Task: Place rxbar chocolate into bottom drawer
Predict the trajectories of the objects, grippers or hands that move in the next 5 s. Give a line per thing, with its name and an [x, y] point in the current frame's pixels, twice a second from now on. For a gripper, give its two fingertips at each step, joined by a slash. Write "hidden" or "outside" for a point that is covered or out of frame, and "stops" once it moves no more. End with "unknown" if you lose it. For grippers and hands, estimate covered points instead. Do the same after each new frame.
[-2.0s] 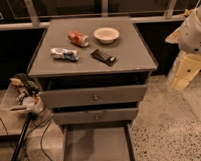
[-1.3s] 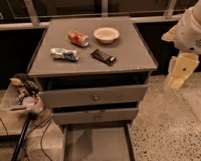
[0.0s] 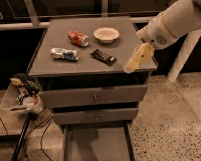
robot gripper with yellow fingers: [126, 71]/[136, 33] [123, 71]/[133, 33] [116, 69]/[128, 35] [109, 66]/[124, 36] [104, 65]/[121, 38] [100, 65]/[117, 40] [97, 65]/[114, 42] [98, 65]/[115, 43] [99, 64]/[115, 43] [98, 64]/[114, 44] [98, 65]/[113, 45]

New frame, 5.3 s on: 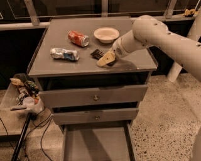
black rxbar chocolate bar: [103, 58] [102, 58] [102, 58] [102, 58] [106, 56] [111, 53] [116, 58] [122, 68] [124, 80] [121, 88] [118, 96]
robot gripper with yellow fingers: [98, 65]/[112, 46] [99, 63]/[106, 53] [99, 62]/[104, 55] [100, 62]/[104, 56] [104, 60]/[109, 53] [109, 57]/[113, 50] [114, 63]/[119, 54] [120, 73]/[124, 62] [123, 85]/[127, 74] [119, 93]/[124, 82] [116, 102]/[120, 91]

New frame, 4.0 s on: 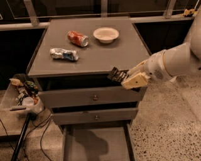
black rxbar chocolate bar: [124, 80] [121, 88] [118, 96] [114, 103] [111, 108] [108, 115] [106, 123] [109, 124] [109, 125] [108, 126] [107, 130]
robot gripper with yellow fingers: [123, 85]/[127, 74] [119, 93]/[124, 82] [116, 102]/[120, 91] [112, 109]/[117, 98] [110, 113]/[114, 103] [107, 120]/[111, 111] [104, 127]/[109, 119] [107, 128]/[112, 120] [108, 129]/[112, 121] [106, 131]/[111, 122] [105, 134]/[109, 126]

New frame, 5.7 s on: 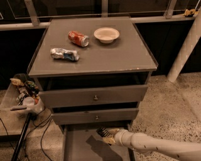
black rxbar chocolate bar: [105, 136] [108, 134] [111, 133] [108, 133] [108, 135] [107, 136] [106, 138] stops
robot gripper with yellow fingers: [104, 139]/[108, 131] [106, 138]/[111, 130] [109, 136]/[113, 129] [107, 137]/[111, 129] [106, 138]/[110, 131] [106, 141]/[108, 133] [105, 143]/[108, 135] stops

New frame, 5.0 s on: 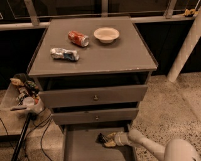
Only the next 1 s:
robot gripper with yellow fingers: [105, 145]/[107, 136] [105, 144]/[109, 133] [104, 150]/[113, 129]

